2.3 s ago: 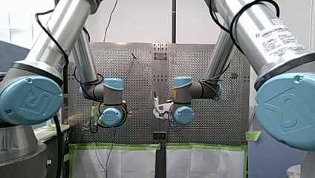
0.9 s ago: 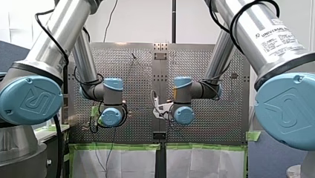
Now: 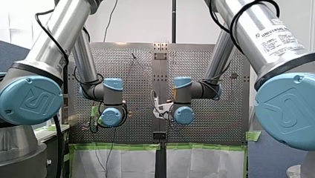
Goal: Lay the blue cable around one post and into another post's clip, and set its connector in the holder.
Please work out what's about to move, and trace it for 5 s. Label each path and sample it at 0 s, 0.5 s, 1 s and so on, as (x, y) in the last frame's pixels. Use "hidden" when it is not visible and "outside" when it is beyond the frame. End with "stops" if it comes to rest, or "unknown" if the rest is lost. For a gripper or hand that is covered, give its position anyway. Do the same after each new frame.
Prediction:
blue cable: (115, 132) (115, 132) (115, 132) (115, 132) (114, 134) (113, 137) (114, 137) (120, 132) (124, 126) (128, 115) (131, 107)
robot's left gripper: (124, 108) (124, 108) (124, 108) (124, 108) (124, 108) (123, 114) (121, 123) (129, 116) (132, 102) (133, 89) (134, 73)
robot's right gripper: (171, 106) (171, 106) (171, 106) (171, 106) (172, 113) (172, 113) (172, 113) (169, 114) (164, 94) (165, 76) (163, 50)

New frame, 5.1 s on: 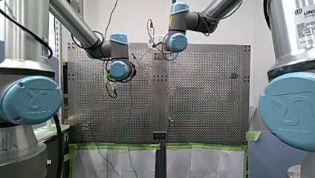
blue cable: (131, 105) (126, 99) (122, 95) (127, 95) (122, 95) (118, 96) (119, 98) (117, 100) (117, 103) (121, 105) (127, 105)
robot's left gripper: (133, 71) (129, 50) (128, 45) (126, 45) (125, 46) (120, 45) (120, 50) (123, 59) (123, 61) (123, 64) (124, 63)
robot's right gripper: (163, 45) (163, 46) (162, 41) (158, 40) (156, 38) (154, 39) (156, 40) (160, 45) (169, 57) (179, 66) (193, 75)

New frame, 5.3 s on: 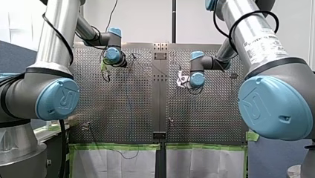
blue cable: (130, 104) (131, 103) (134, 104) (136, 106) (138, 108) (140, 108) stops
robot's right gripper: (193, 84) (191, 107) (199, 131) (209, 155) (214, 169) (217, 140) (213, 133) (210, 134) stops

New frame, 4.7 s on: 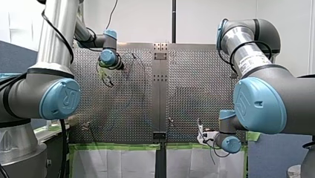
robot's left gripper: (121, 66) (120, 64) (122, 60) (122, 60) (123, 58) (122, 59) (118, 49) (116, 43) (120, 32) (123, 36) (123, 41)

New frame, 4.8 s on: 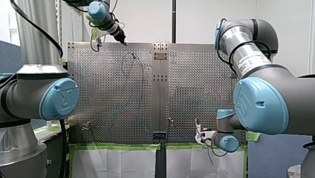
robot's left gripper: (124, 39) (122, 44) (120, 45) (120, 45) (120, 45) (119, 45) (120, 45) (128, 52) (136, 73) (140, 97) (143, 121)

